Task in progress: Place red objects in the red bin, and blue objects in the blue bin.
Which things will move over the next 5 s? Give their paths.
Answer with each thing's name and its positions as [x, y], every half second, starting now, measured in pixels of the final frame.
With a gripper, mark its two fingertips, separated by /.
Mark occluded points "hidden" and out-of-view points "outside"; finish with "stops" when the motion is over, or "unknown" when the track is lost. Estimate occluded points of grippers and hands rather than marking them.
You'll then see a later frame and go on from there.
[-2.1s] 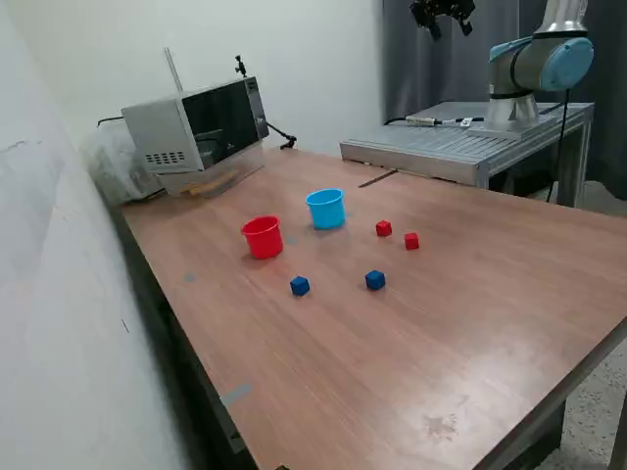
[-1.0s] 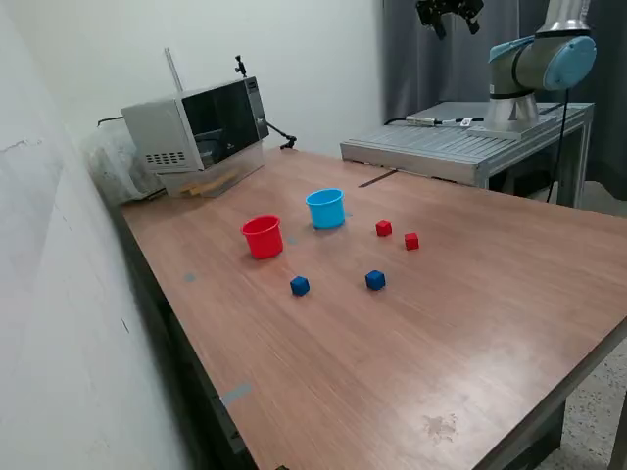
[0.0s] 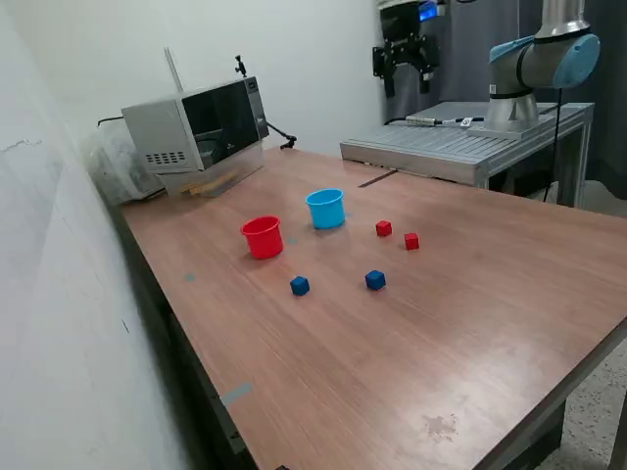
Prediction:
red cube: [384, 228] [384, 228] [384, 228] [384, 228] [384, 228] [384, 228] [354, 206] [323, 184] [293, 162] [257, 181] hidden
gripper: [392, 97]/[424, 94] [377, 148]/[409, 149] [379, 189]/[410, 193] [379, 213]/[408, 218] [373, 219]/[400, 226] [369, 220]/[395, 227] [384, 228]/[384, 228] [351, 190]/[351, 190] [294, 167]/[294, 167] [255, 185]/[255, 185] [258, 212]/[258, 212]

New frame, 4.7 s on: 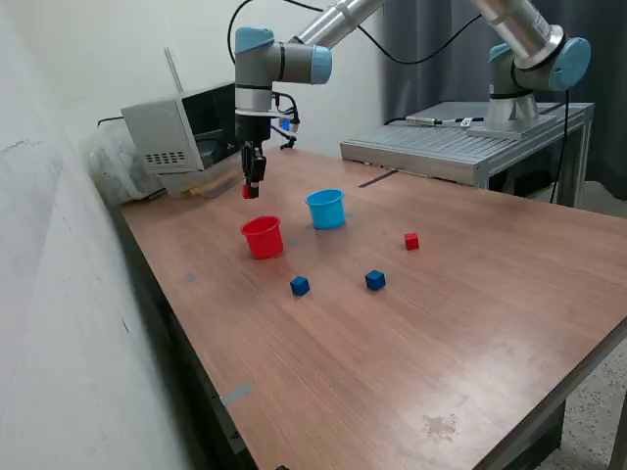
gripper: [253, 197]/[253, 197] [260, 215]/[260, 215] [259, 197]/[268, 208] [311, 164]/[323, 173] [388, 164]/[411, 171] [401, 184]/[442, 183] [404, 215]/[448, 208] [399, 232]/[442, 224] [395, 250]/[436, 242] [381, 241]/[421, 237] [388, 242]/[429, 236]

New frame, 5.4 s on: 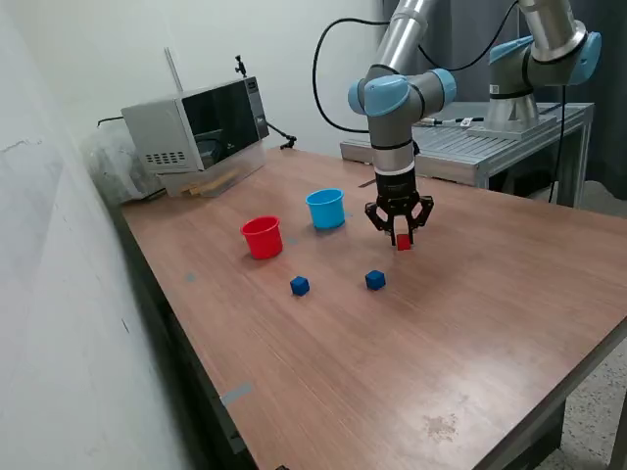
red cube: [404, 242] [360, 219] [317, 195] [276, 189] [257, 205] [254, 210] hidden hidden hidden hidden hidden
gripper: [405, 244]/[405, 244] [392, 228]/[392, 228] [332, 196]/[332, 196] [275, 188]/[275, 188] [257, 211]/[257, 211] [255, 211]/[255, 211] [255, 213]/[255, 213] [262, 201]/[278, 215] [301, 199]/[325, 211] [340, 209]/[369, 216] [353, 231]/[383, 237]

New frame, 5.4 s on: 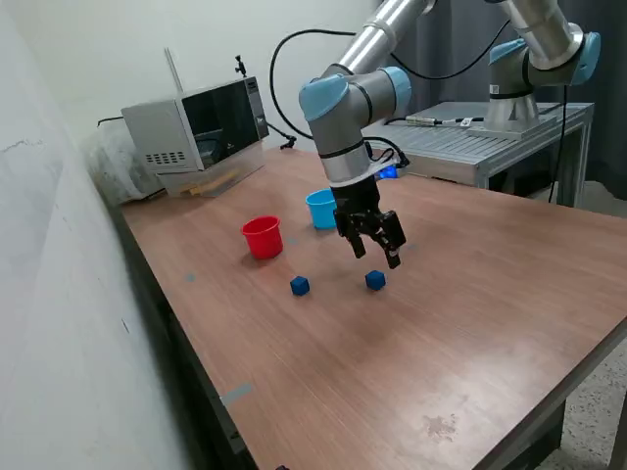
blue cube: [375, 280] [375, 280] [375, 280] [376, 275] [371, 240] [359, 188] [344, 184] [329, 181] hidden hidden hidden
gripper: [364, 257]/[395, 266] [360, 267]/[392, 279] [361, 268]/[393, 280] [380, 279]/[380, 279] [377, 237]/[377, 237] [360, 182]/[360, 182] [329, 168]/[329, 168] [324, 173]/[324, 173] [319, 172]/[326, 179] [307, 172]/[325, 180] [291, 176]/[318, 177]

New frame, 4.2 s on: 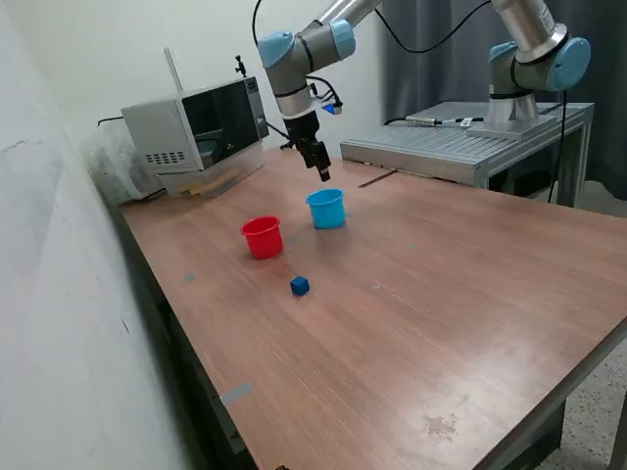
blue cube: [300, 286] [300, 286] [300, 286] [300, 286] [300, 286] [300, 286] [300, 286] [297, 285] [306, 229] [329, 200] [321, 185]
gripper: [313, 169]/[327, 181] [303, 170]/[325, 174] [284, 194]/[311, 195] [283, 245]/[310, 249] [291, 272]/[318, 279] [290, 275]/[317, 282] [297, 283]/[308, 286] [297, 284]/[297, 284] [307, 228]/[307, 228] [336, 198]/[336, 198] [318, 183]/[318, 183]

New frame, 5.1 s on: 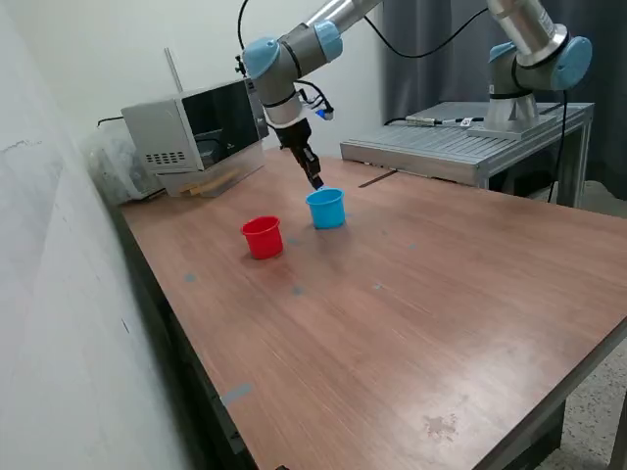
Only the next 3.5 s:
gripper: [316, 182]/[316, 182] [313, 182]/[313, 182] [306, 171]/[320, 186] [323, 131]/[341, 138] [370, 72]/[397, 73] [416, 58]/[445, 56] [449, 46]/[480, 43] [454, 43]/[485, 40]

